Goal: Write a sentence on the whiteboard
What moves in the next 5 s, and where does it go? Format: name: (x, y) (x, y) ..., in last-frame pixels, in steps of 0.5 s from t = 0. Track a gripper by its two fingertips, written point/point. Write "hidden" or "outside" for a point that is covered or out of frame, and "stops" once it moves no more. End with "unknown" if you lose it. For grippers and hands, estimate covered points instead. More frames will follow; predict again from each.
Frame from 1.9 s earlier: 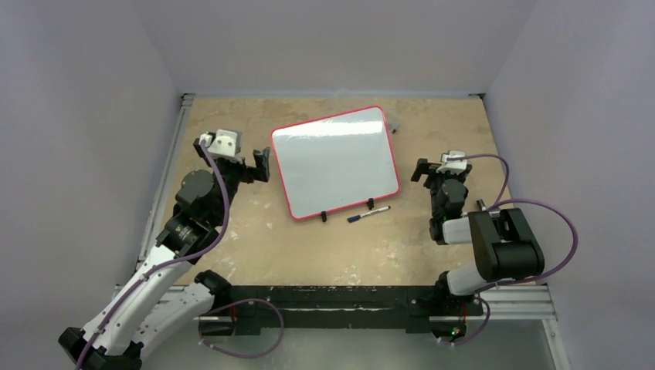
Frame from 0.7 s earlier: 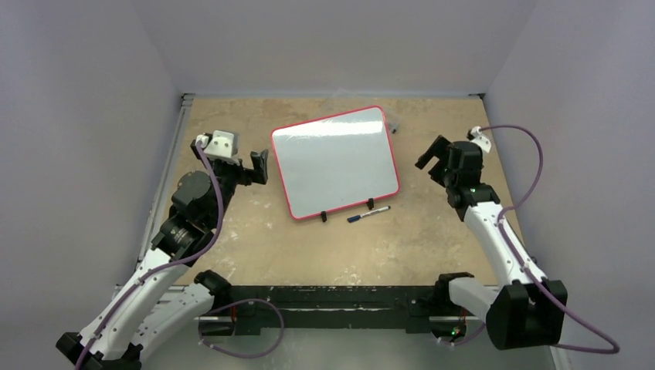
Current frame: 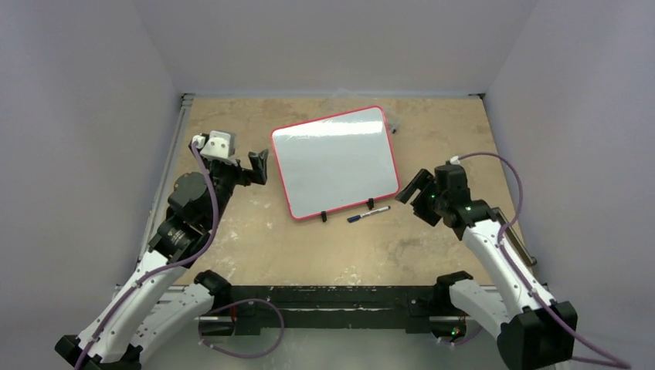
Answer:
white marker pen: (370, 214) (370, 214) (370, 214) (370, 214) (371, 215) (377, 223) (379, 226) (381, 230) (384, 223) (379, 197) (382, 185)
blue marker cap: (353, 219) (353, 219) (353, 219) (353, 217) (356, 220) (367, 235) (372, 241) (376, 245) (378, 239) (369, 214) (369, 202)
robot's left gripper: (229, 140)/(266, 148) (226, 140)/(264, 148) (227, 140)/(264, 148) (227, 140)/(264, 149) (227, 140)/(264, 149) (228, 140)/(265, 149) (230, 140)/(267, 149) (234, 141)/(270, 151) (250, 143)/(283, 159) (305, 155)/(322, 176) (334, 177)/(346, 203)
robot's right gripper: (397, 197)/(414, 211) (388, 207)/(402, 217) (384, 204)/(398, 213) (380, 207)/(394, 215) (379, 204)/(393, 212) (385, 209)/(390, 212) (383, 209)/(389, 212) (384, 215)/(386, 215) (391, 204)/(393, 205) (391, 174)/(392, 176) (395, 165)/(396, 166)

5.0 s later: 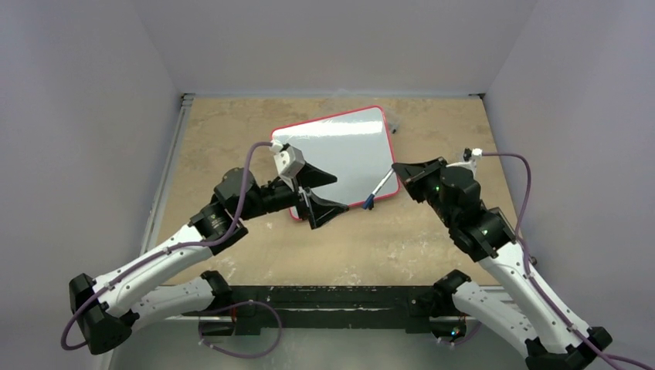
white marker pen: (382, 184) (386, 185) (390, 185) (394, 180) (396, 173) (393, 182) (380, 185) (375, 184) stops
blue marker cap: (369, 201) (372, 201) (376, 201) (379, 195) (377, 182) (374, 188) (360, 187) (356, 186) stops
robot's left gripper: (337, 178)/(348, 205) (357, 187)/(368, 214) (365, 183)/(374, 209) (378, 182)/(389, 209) (387, 179)/(389, 181) (388, 188)/(389, 191) (375, 186)/(375, 189) (370, 186)/(371, 190) (368, 187)/(368, 190) (366, 179)/(366, 210) (358, 176)/(361, 199)
robot's right gripper: (396, 165)/(397, 166) (403, 164)/(403, 165) (408, 163)/(408, 164) (412, 159)/(413, 161) (417, 158)/(417, 159) (399, 157)/(410, 169) (377, 177)/(383, 171) (367, 186)/(370, 179) (365, 183)/(366, 180) stops

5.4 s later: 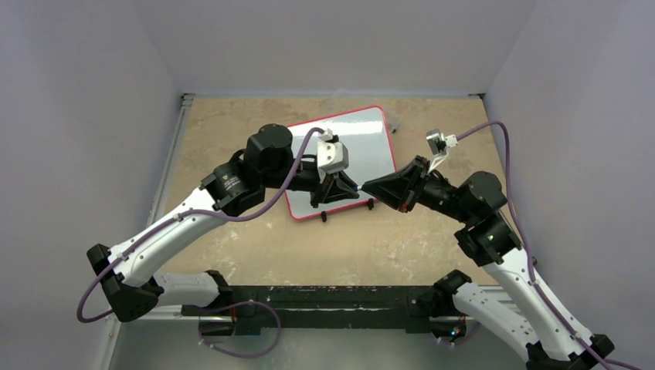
white marker pen: (372, 187) (371, 188) (371, 189) (372, 187) (377, 182) (392, 175) (407, 168) (416, 168) (421, 169) stops
blue marker cap: (351, 189) (350, 190) (349, 191) (342, 192) (330, 197) (336, 215) (341, 233) (352, 241) (359, 244) stops
robot's left gripper: (359, 189)/(359, 192) (357, 192)/(358, 195) (355, 192)/(355, 195) (353, 192)/(353, 195) (334, 192)/(335, 195) (328, 205)/(329, 208) (345, 228)/(346, 230) (357, 241)/(358, 243) (361, 238)/(366, 245) (353, 217)/(365, 234) (312, 159)/(336, 182)
robot's right gripper: (364, 185)/(364, 183) (361, 187)/(362, 186) (360, 186)/(360, 185) (360, 187)/(361, 186) (371, 180)/(373, 179) (386, 174)/(388, 173) (399, 166)/(401, 165) (411, 163)/(414, 164) (415, 165)/(417, 165) stops

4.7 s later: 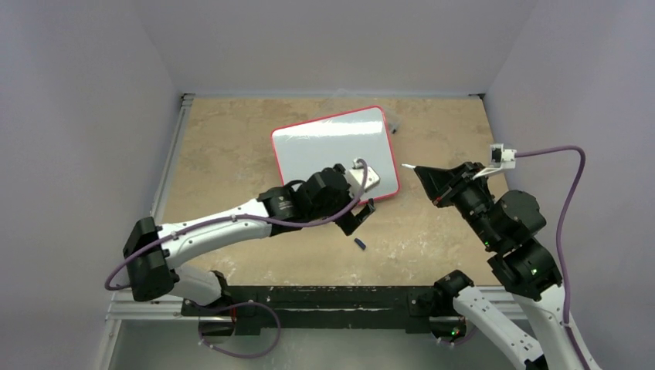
white marker pen: (425, 170) (423, 171) (421, 174) (419, 175) (417, 177) (416, 177) (414, 178) (411, 180) (409, 182) (407, 183) (395, 187)
robot's left gripper: (345, 191)/(364, 216) (298, 137)/(323, 157) (295, 111)/(315, 123) (301, 116)/(315, 122) (299, 123)/(310, 126) (304, 126)/(312, 128) (308, 131)/(313, 131) (310, 128)/(311, 128) (311, 130)/(311, 130) (312, 134)/(313, 135) (317, 138)/(318, 140)
robot's right gripper: (418, 165)/(421, 165) (418, 167)/(420, 167) (415, 170)/(417, 170) (413, 171)/(415, 171) (411, 173)/(413, 173) (410, 173)/(412, 173) (407, 176)/(409, 175) (405, 177)/(407, 177) (402, 177)/(404, 177) (400, 178)/(402, 178) (388, 184)/(390, 184)

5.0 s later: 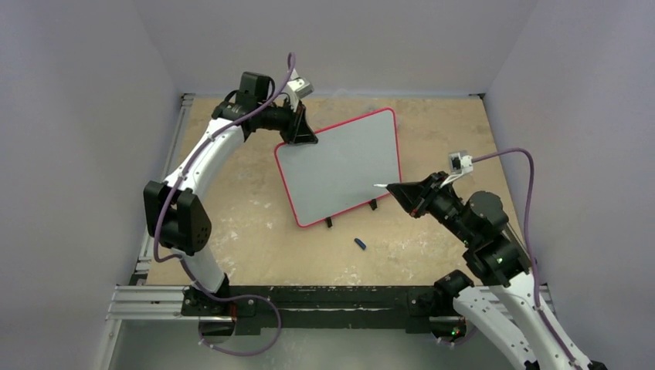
white marker pen: (396, 187) (381, 185) (347, 178) (329, 175) (322, 170) (316, 166) (313, 166) (312, 167) (317, 179) (322, 186) (323, 175)
robot's right gripper: (389, 184)/(391, 183) (374, 182)/(376, 181) (340, 174)/(342, 172) (318, 175)/(320, 173) (312, 165)/(314, 163) (305, 162)/(307, 161) (303, 163)/(305, 161) (303, 163)/(305, 162) (307, 175)/(309, 173) (313, 181)/(316, 179) (314, 166)/(316, 165)

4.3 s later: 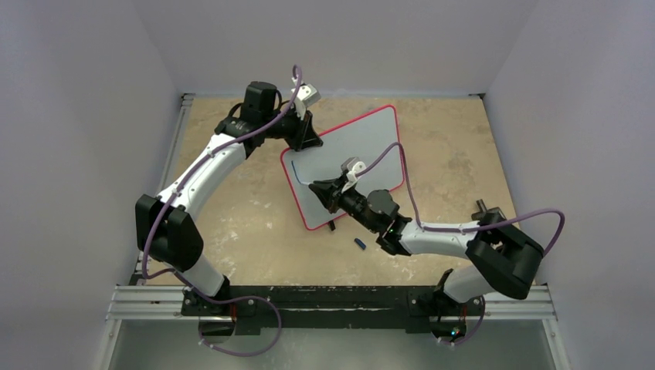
white marker pen: (321, 189) (323, 179) (325, 168) (325, 163) (318, 167) stops
robot's right gripper: (311, 183)/(313, 181) (313, 171)/(315, 169) (314, 159)/(317, 157) (316, 156)/(319, 154) (310, 160)/(312, 159) (305, 165)/(307, 164) (308, 159)/(311, 157) (313, 160)/(315, 159) (312, 167)/(314, 166) (307, 169)/(309, 168) (307, 163)/(309, 162)

